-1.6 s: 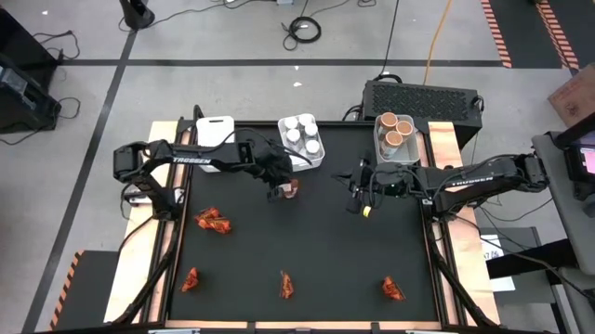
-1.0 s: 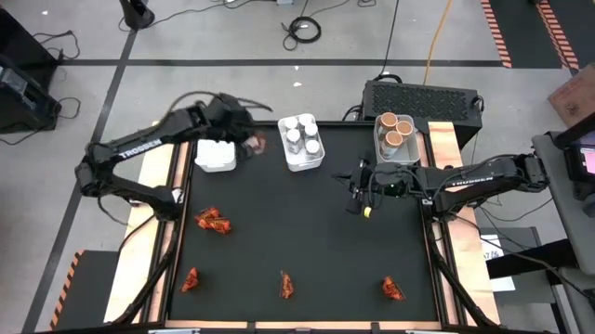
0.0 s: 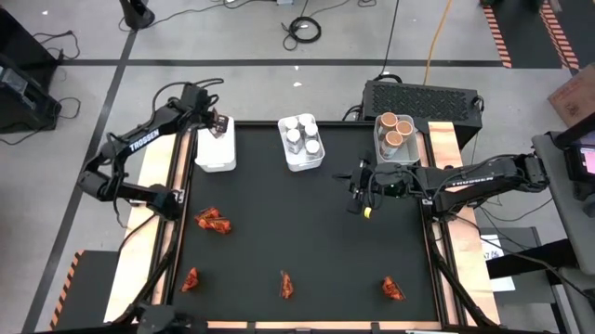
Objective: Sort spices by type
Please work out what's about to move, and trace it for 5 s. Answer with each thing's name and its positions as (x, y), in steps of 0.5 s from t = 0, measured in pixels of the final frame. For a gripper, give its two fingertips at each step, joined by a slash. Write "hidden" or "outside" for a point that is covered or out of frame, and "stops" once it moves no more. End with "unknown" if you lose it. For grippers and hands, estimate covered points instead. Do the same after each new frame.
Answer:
red spice packet: (207, 217) (207, 217) (207, 217) (207, 217) (207, 217) (207, 217) (207, 217) (207, 217) (208, 217) (210, 210) (216, 181)
left gripper: (214, 126)/(218, 122) (211, 128)/(219, 122) (208, 129)/(219, 122) (209, 140)/(222, 132) (209, 176)/(221, 168) (200, 197)/(212, 190) (201, 205)/(213, 197) (202, 212)/(214, 205) (205, 216)/(213, 210) (210, 212)/(214, 207) (215, 183)/(218, 177)

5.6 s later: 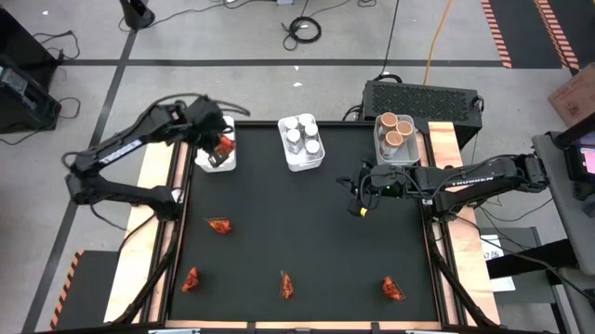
red spice packet: (223, 146) (224, 146) (225, 146) (229, 150) (245, 174) (254, 185) stops
left gripper: (220, 148)/(224, 142) (221, 147)/(225, 142) (222, 147)/(225, 141) (226, 151)/(229, 146) (242, 174)/(247, 170) (251, 185)/(256, 181) (253, 188)/(260, 183) (249, 175)/(260, 169) (245, 161)/(260, 155) (246, 173)/(261, 167) (248, 182)/(262, 177)

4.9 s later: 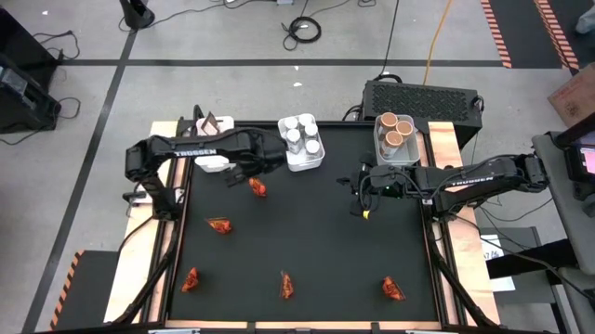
red spice packet: (258, 186) (256, 187) (255, 188) (247, 178) (231, 151) (215, 123) (218, 128) (222, 132) (222, 131) (223, 130) hidden
left gripper: (247, 182)/(262, 176) (249, 184)/(260, 181) (250, 187)/(258, 185) (244, 178)/(250, 176) (228, 150)/(233, 149) (211, 123)/(217, 122) (215, 128)/(220, 126) (217, 130)/(224, 129) (212, 124)/(224, 123) (211, 125)/(225, 124) (226, 186)/(239, 181)

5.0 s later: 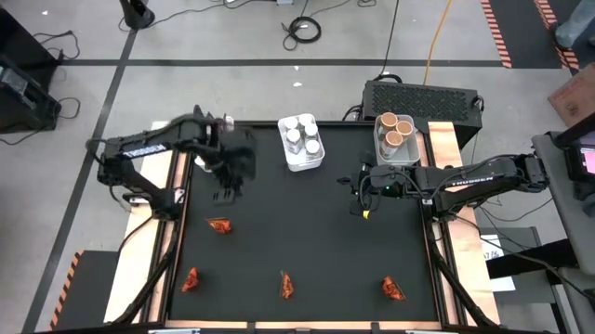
red spice packet: (219, 225) (219, 225) (219, 225) (220, 224) (224, 214) (233, 174) hidden (215, 152) stops
left gripper: (226, 186)/(239, 181) (218, 220)/(228, 212) (219, 227)/(226, 217) (220, 228)/(225, 218) (222, 216)/(225, 210) (228, 171)/(231, 165) (218, 145)/(222, 141) (214, 152)/(217, 147) (217, 155)/(221, 150) (217, 154)/(223, 148) (215, 152)/(224, 144)

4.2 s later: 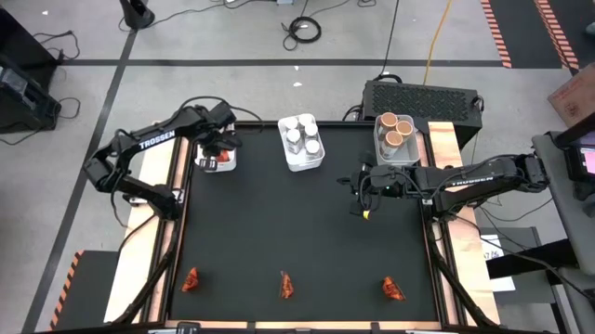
red spice packet: (219, 155) (219, 155) (219, 154) (218, 154) (218, 154) (219, 155) (217, 154) (213, 152) stops
left gripper: (218, 156)/(222, 151) (216, 153)/(223, 147) (214, 151)/(225, 142) (212, 148)/(226, 137) (213, 155)/(225, 145) (214, 156)/(223, 149) (213, 154)/(219, 149) (209, 150)/(214, 147) (203, 147)/(208, 144) stops

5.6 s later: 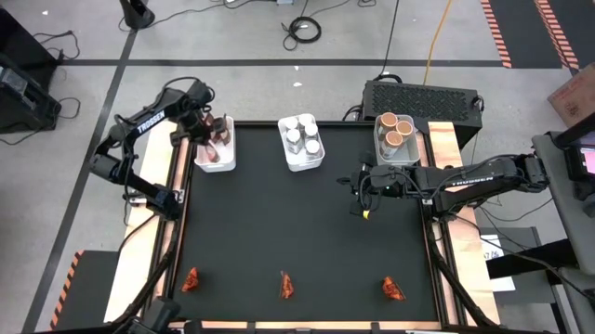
left gripper: (206, 148)/(211, 145) (206, 147)/(212, 144) (198, 147)/(212, 141) (195, 140)/(210, 135) (203, 141)/(218, 137) (215, 169)/(231, 166) (207, 207)/(222, 204) (198, 245)/(213, 241) (190, 272)/(204, 269) (186, 281)/(199, 279) (184, 283)/(197, 280)

